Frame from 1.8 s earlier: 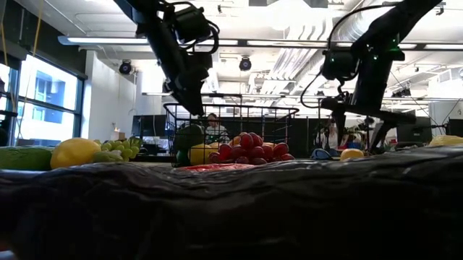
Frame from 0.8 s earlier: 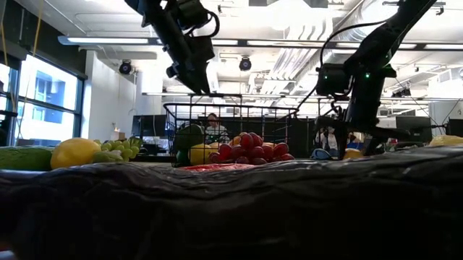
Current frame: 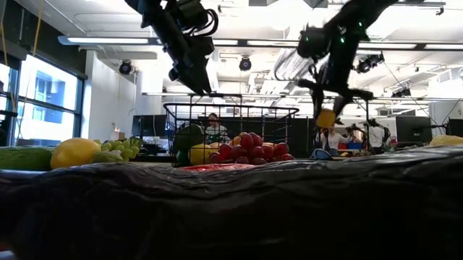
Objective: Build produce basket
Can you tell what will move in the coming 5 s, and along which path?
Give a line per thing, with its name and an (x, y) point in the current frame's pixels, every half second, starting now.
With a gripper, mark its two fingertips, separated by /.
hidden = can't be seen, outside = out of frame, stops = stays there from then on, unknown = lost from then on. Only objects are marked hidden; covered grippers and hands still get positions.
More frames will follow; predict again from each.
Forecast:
small orange fruit: (326, 118) (283, 81) (252, 64) (232, 87) (225, 100) (222, 111) (218, 131) (215, 152) stops
robot's left gripper: (202, 94)/(209, 92) (195, 96)/(200, 94) (189, 79)/(195, 75) (169, 80)/(174, 76) (158, 96)/(164, 92) (153, 96)/(156, 90) (150, 94)/(152, 88) (137, 96)/(138, 92) (104, 100)/(107, 99) (108, 116)/(119, 118) (103, 117)/(118, 119)
robot's right gripper: (316, 122)/(328, 124) (272, 82)/(281, 87) (242, 62)/(250, 69) (220, 83)/(227, 91) (215, 104)/(223, 113) (213, 112)/(222, 122) (210, 108)/(223, 123) (212, 91)/(224, 107) (219, 78)/(231, 94) (220, 78)/(233, 94) (222, 80)/(234, 95)

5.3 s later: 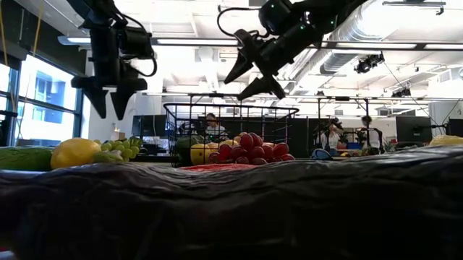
robot's left gripper: (105, 117)/(120, 119) (106, 118)/(122, 119) (111, 118)/(129, 117) (111, 120)/(130, 119) (104, 136)/(123, 138) (101, 144)/(120, 147) (98, 148)/(116, 154) (99, 149)/(112, 154) (100, 149)/(111, 153) (103, 142)/(112, 145) (104, 138)/(113, 140)
robot's right gripper: (226, 84)/(238, 98) (234, 87)/(243, 101) (245, 94)/(252, 106) (248, 97)/(256, 109) stops

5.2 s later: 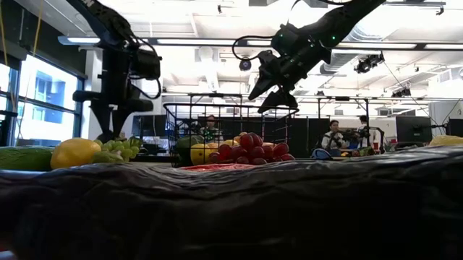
dark avocado: (107, 144) (93, 147) (63, 151) stops
robot's left gripper: (108, 133)/(115, 134) (111, 131)/(112, 131) (111, 132)/(116, 132) (112, 124)/(122, 123) (119, 95)/(128, 89) (80, 89)/(85, 84) (60, 83)/(64, 81) (69, 86)/(75, 86) (81, 96)/(84, 97) (83, 103)/(84, 103) (64, 118)/(65, 118)
robot's right gripper: (250, 99)/(258, 111) (250, 99)/(258, 111) (250, 99)/(258, 111) (248, 98)/(255, 110) (239, 92)/(247, 107) (235, 89)/(244, 105) stops

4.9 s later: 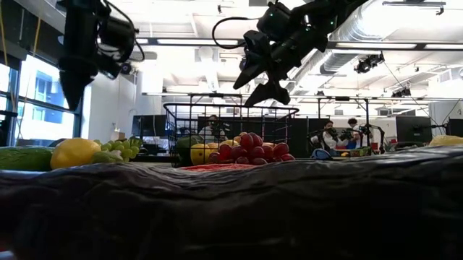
dark avocado: (64, 151) (64, 151) (64, 151) (64, 151) (65, 151) (69, 146) (87, 126) (118, 104) (149, 82) (173, 60) (182, 58)
robot's left gripper: (71, 110)/(72, 111) (61, 124)/(63, 126) (65, 136)/(67, 140) (62, 147)/(62, 152) (66, 153)/(68, 156) (70, 148)/(72, 151) (85, 128)/(90, 127) (97, 112)/(106, 108) (147, 91)/(156, 81) (172, 63)/(180, 54) (184, 62)/(192, 54)
robot's right gripper: (235, 89)/(245, 105) (235, 89)/(245, 105) (235, 89)/(245, 105) (235, 89)/(245, 105) (235, 89)/(245, 105) (235, 89)/(245, 105) (235, 89)/(245, 105) (234, 88)/(243, 104) (235, 95)/(247, 108) (219, 69)/(229, 84) (221, 65)/(230, 79)

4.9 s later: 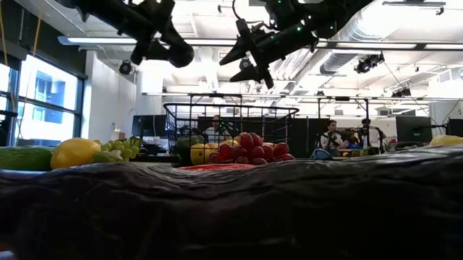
dark avocado: (181, 54) (193, 85) (196, 104) (194, 118) (191, 134) stops
robot's left gripper: (181, 59)/(189, 51) (192, 88)/(201, 83) (195, 106)/(205, 103) (189, 109)/(203, 106) (193, 95)/(208, 92) (181, 78)/(193, 76) (151, 63)/(160, 57) (141, 54)/(143, 42) (131, 54)/(130, 41) (123, 49)/(127, 31) (113, 43)/(122, 20)
robot's right gripper: (220, 64)/(229, 79) (221, 65)/(230, 80) (222, 68)/(231, 83) (224, 73)/(233, 87) (225, 74)/(234, 87) (224, 73)/(233, 86) (220, 67)/(229, 83) (198, 29)/(206, 55) (211, 12)/(223, 51) (263, 9)/(269, 58) outside/(312, 51)

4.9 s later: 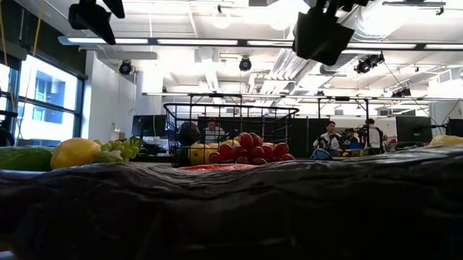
yellow lemon: (450, 152) (450, 152) (450, 152) (450, 152) (453, 153) (446, 152) (377, 137) (282, 90) (261, 93) (241, 95) (225, 97)
robot's left gripper: (115, 45)/(123, 22) (110, 42)/(122, 17) (109, 55)/(128, 39) (110, 63)/(129, 52) (110, 63)/(127, 52) (108, 63)/(124, 50) (111, 63)/(122, 50) (110, 62)/(120, 47) (106, 62)/(127, 46) (94, 62)/(127, 49) (84, 78)/(124, 70)
robot's right gripper: outside/(304, 52) outside/(399, 26) outside/(424, 74) outside/(414, 172) outside/(462, 186) outside (408, 149)/(388, 150) (277, 83)/(277, 90) (233, 55)/(236, 60) (227, 70)/(229, 73) (227, 106)/(229, 108)

